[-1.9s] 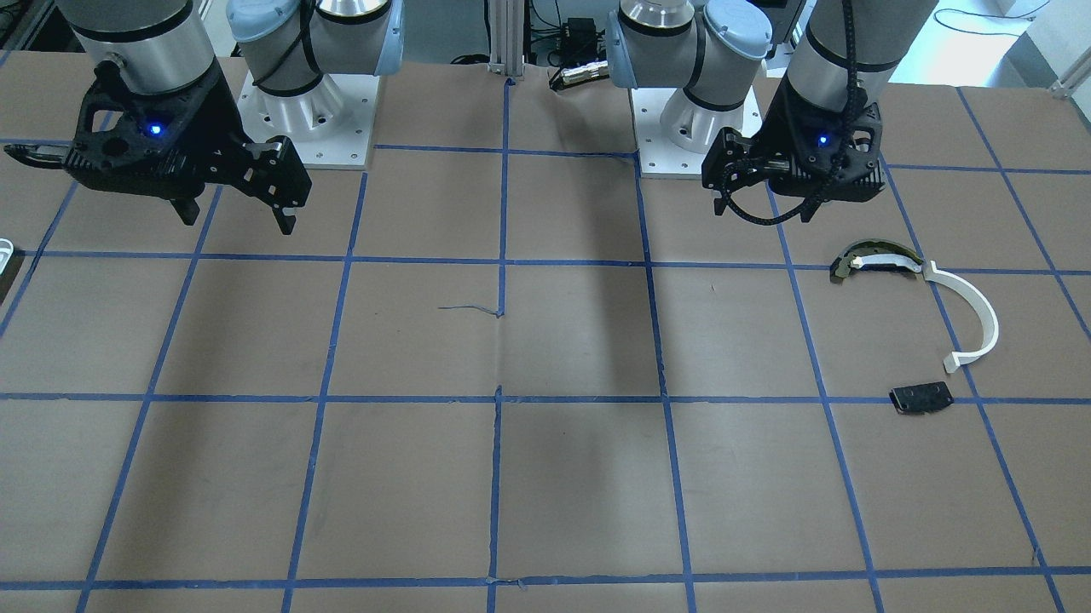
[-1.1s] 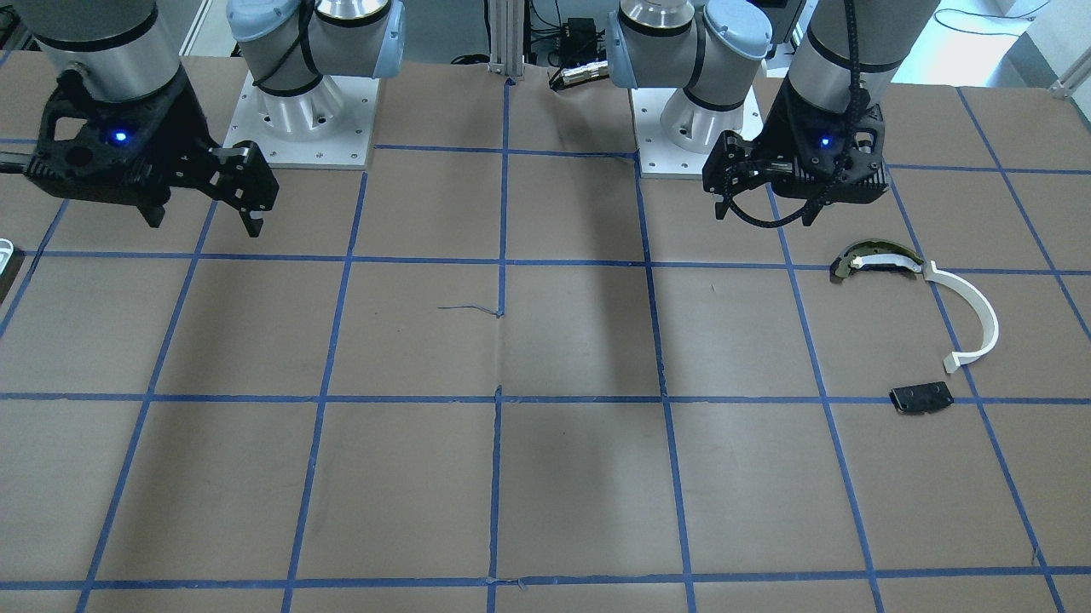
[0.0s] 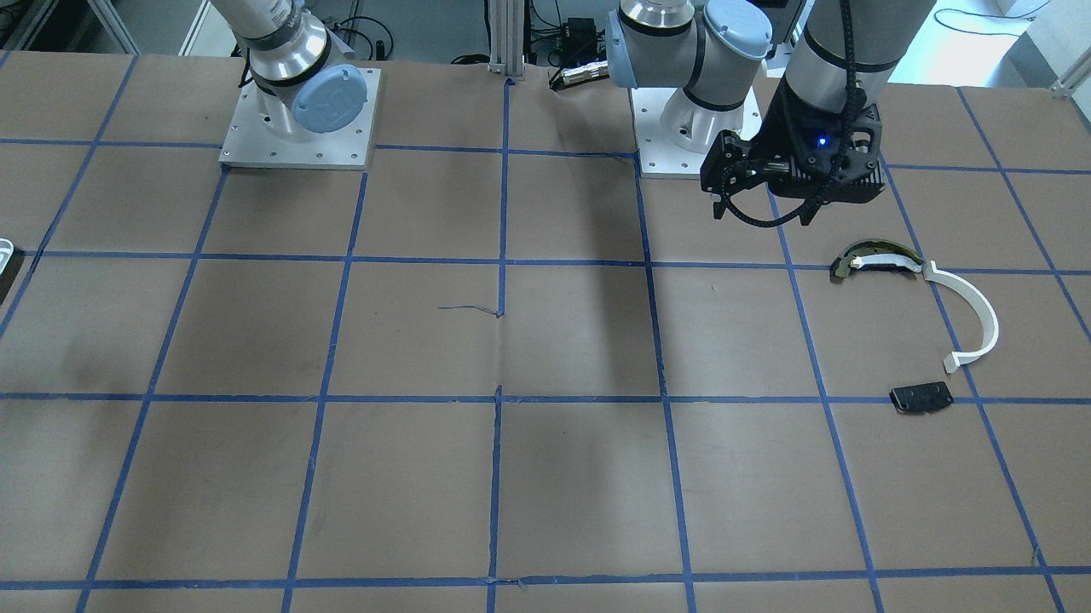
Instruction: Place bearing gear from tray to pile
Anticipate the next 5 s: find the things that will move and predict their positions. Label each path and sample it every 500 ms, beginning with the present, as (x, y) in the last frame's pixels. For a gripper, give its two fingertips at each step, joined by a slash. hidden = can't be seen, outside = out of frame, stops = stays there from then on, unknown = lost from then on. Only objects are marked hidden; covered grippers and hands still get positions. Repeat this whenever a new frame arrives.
robot's right gripper: outside outside outside outside outside outside outside outside outside outside (86, 199)/(56, 199)

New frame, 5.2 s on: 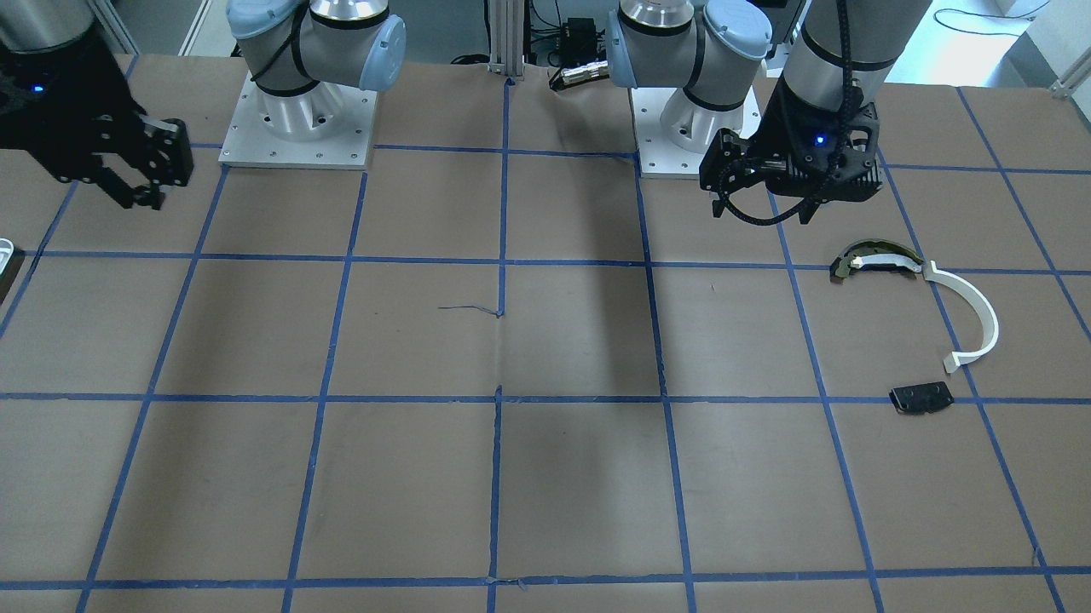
small black bearing gear: (145, 198) (330, 265) (501, 332) (496, 401) (496, 402) (496, 402) (496, 402) hidden hidden hidden hidden
robot's left gripper: (796, 220)/(718, 214) (795, 220)/(717, 213) (795, 219)/(717, 213) (797, 221)/(718, 214) (784, 242)/(708, 235) (681, 333)/(608, 323) (572, 388)/(508, 371) (536, 406)/(478, 387) (528, 413)/(473, 394) (508, 407)/(483, 399) (522, 410)/(505, 405)
robot's right gripper: (161, 209)/(131, 208) (406, 282)/(380, 279) (515, 338)/(492, 335) (526, 340)/(481, 335) (341, 300)/(250, 301) (0, 248)/outside outside outside outside outside outside

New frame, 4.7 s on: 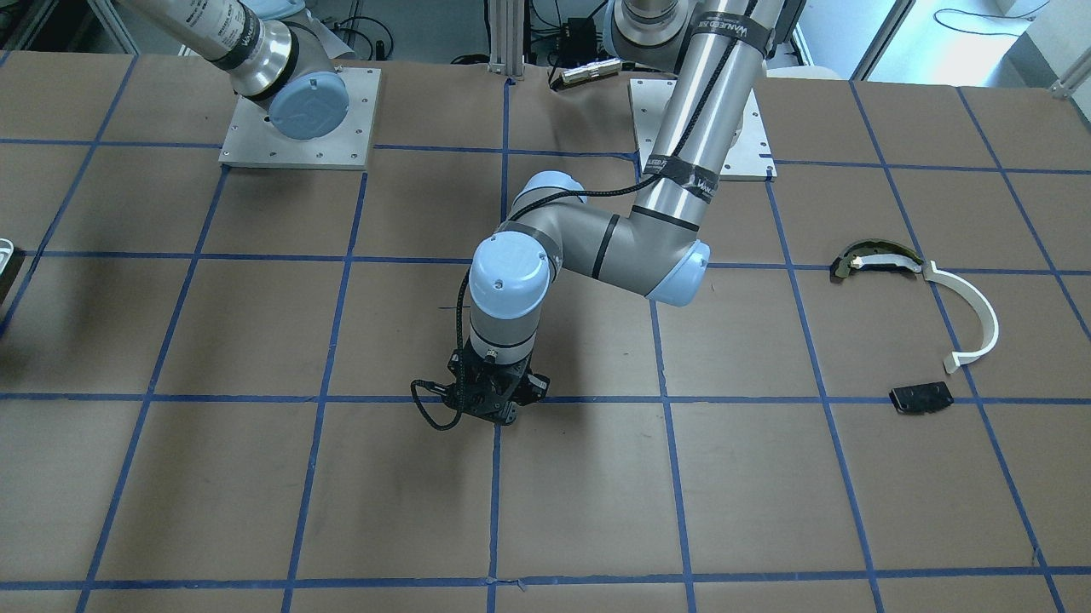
small black bearing gear: hidden hidden hidden hidden hidden hidden hidden hidden (419, 298) (452, 340) (482, 378)
robot's left gripper: (503, 406)/(487, 400) (560, 419)/(542, 415) (743, 426)/(725, 422) (903, 378)/(886, 374) (953, 321)/(939, 318) (931, 322)/(919, 320) (927, 337)/(915, 335) (926, 333)/(904, 329) (950, 335)/(908, 325) (955, 346)/(900, 333) (906, 362)/(846, 343)
robot's right gripper: outside outside outside outside outside outside (62, 201)/(36, 206) (317, 251)/(295, 253) (435, 297)/(415, 299) (474, 321)/(455, 323) (485, 326)/(461, 329)

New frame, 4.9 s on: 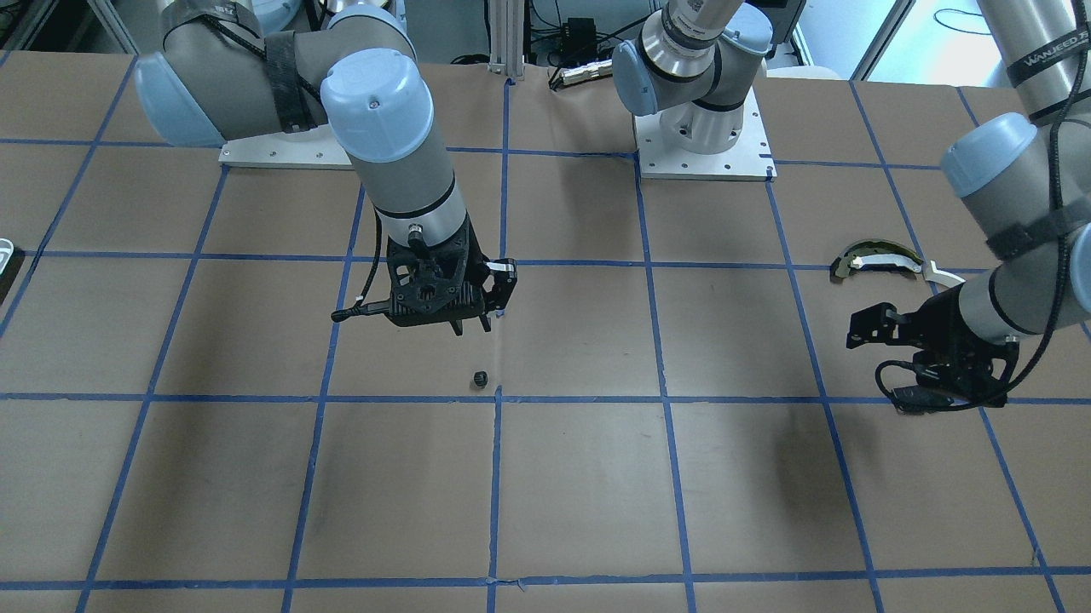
robot's left gripper: (913, 361)/(853, 342) (852, 381)/(789, 364) (732, 392)/(666, 378) (624, 397)/(561, 378) (554, 401)/(494, 381) (529, 392)/(472, 373) (524, 392)/(472, 374) (517, 392)/(479, 379) (506, 391)/(489, 385) (567, 414)/(550, 410) (759, 420)/(743, 420)
robot's right gripper: (485, 325)/(462, 328) (495, 321)/(436, 330) (428, 305)/(356, 319) (311, 251)/(231, 263) (290, 252)/(208, 255) (287, 258)/(197, 253) (289, 253)/(201, 245) stops

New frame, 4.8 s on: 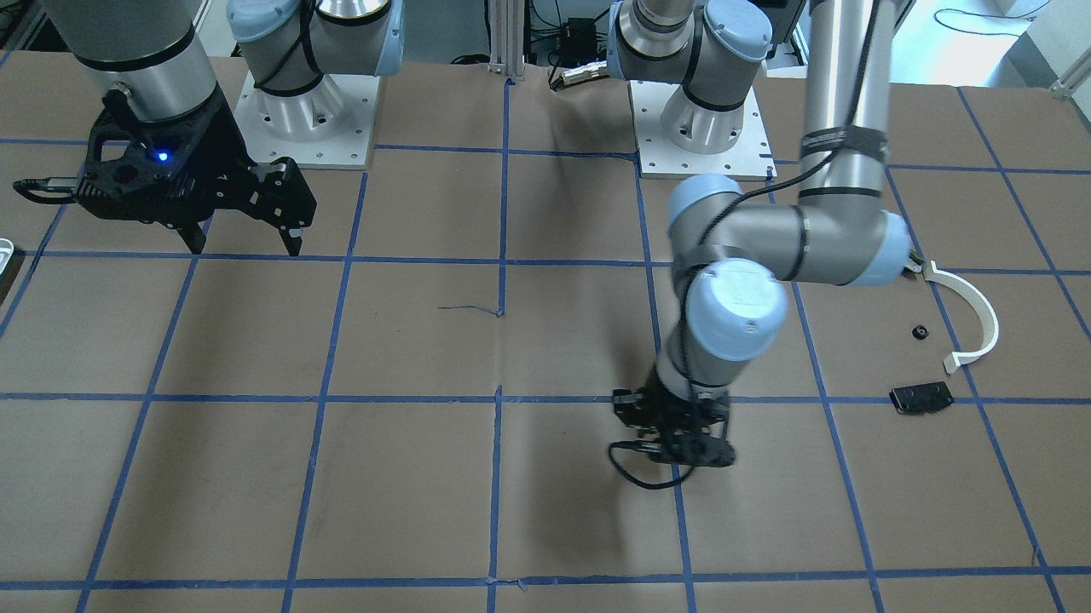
robot's left gripper: (684, 432)/(667, 431) (847, 394)/(831, 393) (936, 350)/(921, 348) (939, 331)/(925, 329) (923, 328)/(910, 327) (920, 329)/(907, 327) (920, 331)/(904, 329) (936, 331)/(897, 328) (940, 330)/(896, 327) (965, 335)/(908, 330) (934, 325)/(864, 319)

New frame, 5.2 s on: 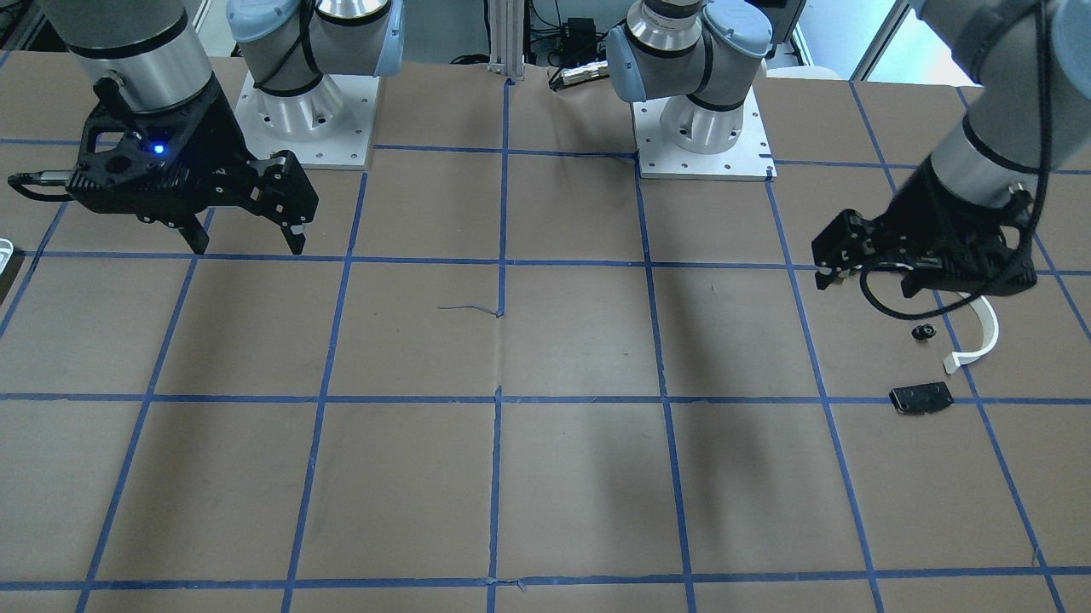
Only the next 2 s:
robot's left gripper: (902, 297)/(825, 290) (832, 223)/(751, 214) (779, 223)/(701, 214) (781, 223)/(703, 215) (797, 225)/(720, 219)
robot's right gripper: (296, 248)/(207, 247) (296, 241)/(207, 240) (294, 224)/(203, 222) (300, 220)/(210, 220) (304, 218)/(214, 218)

